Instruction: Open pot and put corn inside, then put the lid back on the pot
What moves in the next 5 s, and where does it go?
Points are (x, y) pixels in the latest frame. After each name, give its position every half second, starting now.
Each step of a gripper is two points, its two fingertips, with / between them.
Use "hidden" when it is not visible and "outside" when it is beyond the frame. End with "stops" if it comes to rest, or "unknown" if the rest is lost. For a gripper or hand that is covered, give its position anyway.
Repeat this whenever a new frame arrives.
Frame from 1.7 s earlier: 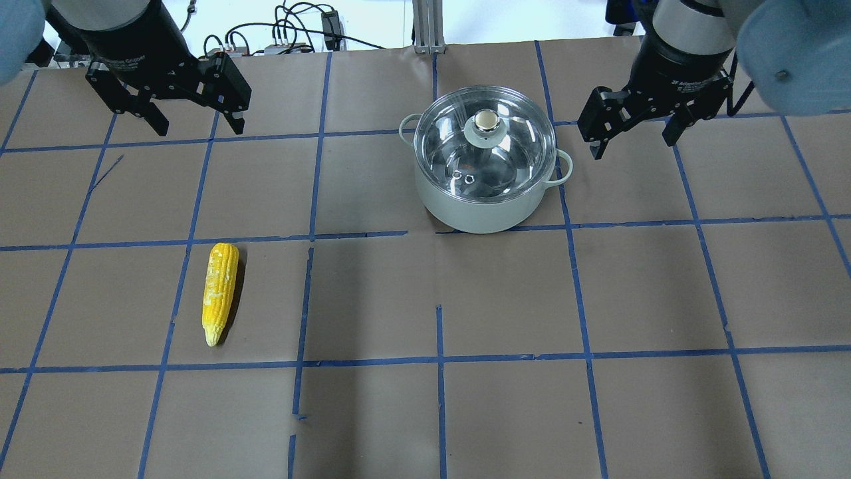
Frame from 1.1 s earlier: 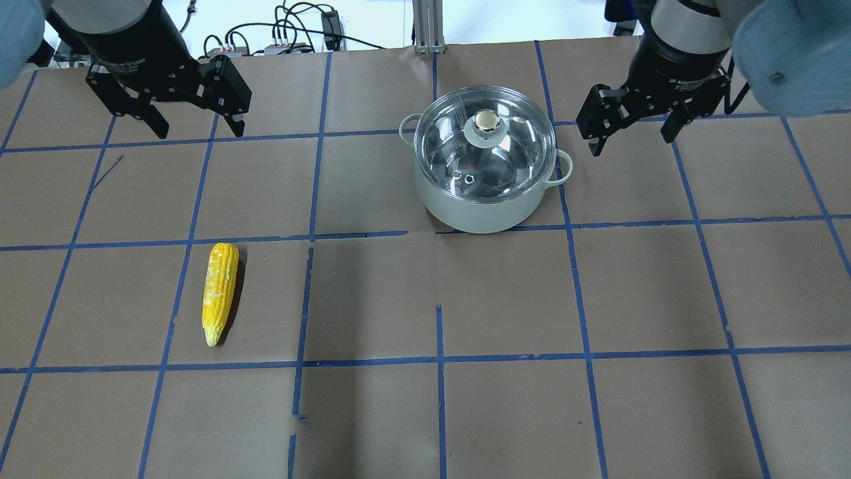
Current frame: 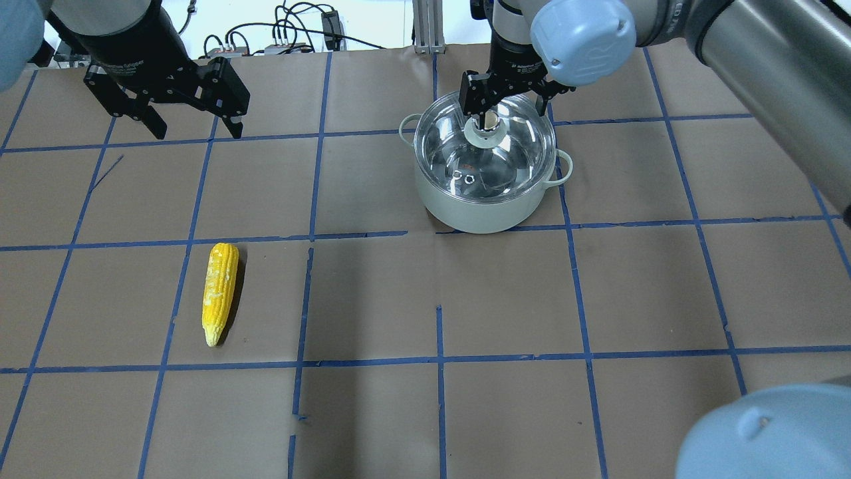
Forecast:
glass pot lid: (485, 144) (485, 144) (485, 144) (485, 144) (489, 142) (528, 121) (599, 116) (627, 140) (655, 165) (669, 174) (674, 174)
yellow corn cob: (219, 291) (219, 291) (219, 291) (219, 291) (219, 291) (219, 291) (219, 291) (219, 291) (219, 291) (227, 283) (239, 270)
robot's left gripper: (166, 133)/(237, 132) (166, 133)/(236, 133) (166, 133)/(236, 132) (165, 133)/(235, 132) (164, 133)/(234, 132) (161, 129)/(231, 128) (158, 168)/(220, 169) (175, 227)/(224, 229) (201, 268)/(243, 270) (214, 274)/(238, 275) (238, 245)/(252, 246)
robot's right gripper: (483, 126)/(537, 115) (465, 127)/(516, 116) (460, 127)/(508, 116) (468, 126)/(501, 119) (474, 126)/(501, 120) (500, 97)/(532, 90) (601, 94)/(635, 85) (650, 142)/(684, 133) (653, 153)/(687, 144) (658, 155)/(691, 145) (662, 155)/(696, 145)

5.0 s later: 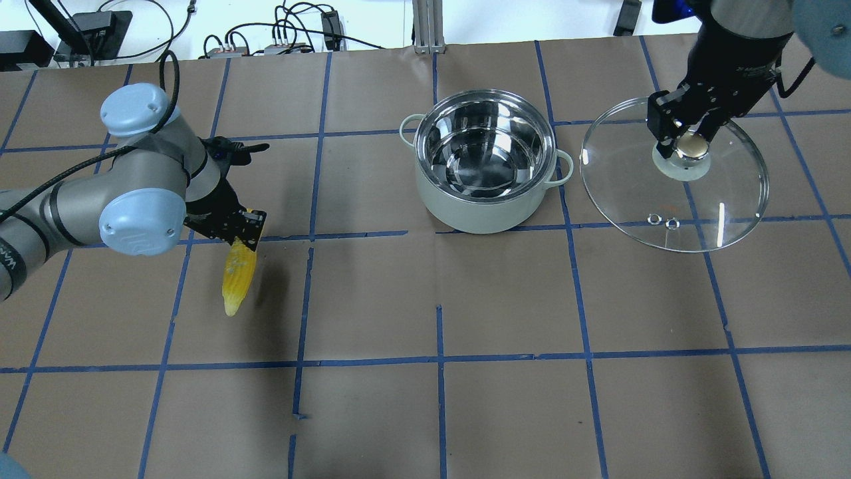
glass pot lid: (674, 174) (672, 178) (670, 181) (669, 181) (669, 181) (669, 179) (644, 171) (574, 153) (513, 137) (493, 137) (486, 142)
yellow corn cob: (239, 270) (321, 200) (402, 133) (461, 132) (464, 143) (477, 152) (479, 156) (471, 156) stops
robot's left gripper: (238, 245)/(252, 246) (298, 172)/(311, 173) (399, 108)/(413, 108) (456, 107)/(470, 106) (458, 124)/(472, 124) (438, 124)/(483, 124) (407, 103)/(458, 105) (322, 78)/(379, 82) (217, 116)/(279, 119) (177, 131)/(247, 132) (184, 139)/(252, 139)
robot's right gripper: (662, 155)/(696, 145) (661, 156)/(695, 146) (657, 162)/(690, 152) (656, 163)/(689, 153) (656, 163)/(689, 153) (657, 163)/(689, 153) (645, 157)/(679, 148) (555, 134)/(587, 125) (489, 111)/(517, 101) (477, 117)/(504, 107) (466, 129)/(492, 119)

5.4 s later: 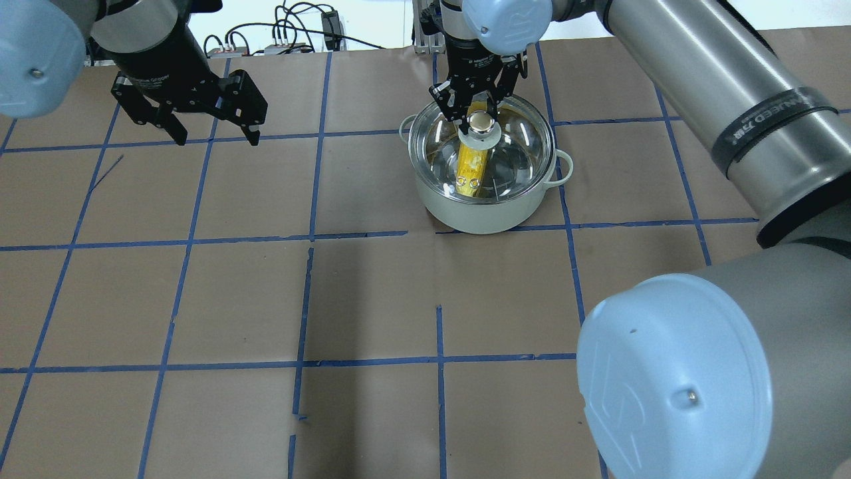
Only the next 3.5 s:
robot's right gripper: (465, 132)/(490, 122) (468, 131)/(494, 120) (472, 127)/(497, 117) (472, 127)/(498, 116) (464, 115)/(511, 96) (529, 95)/(584, 76) (571, 136)/(633, 117) (573, 143)/(636, 125)

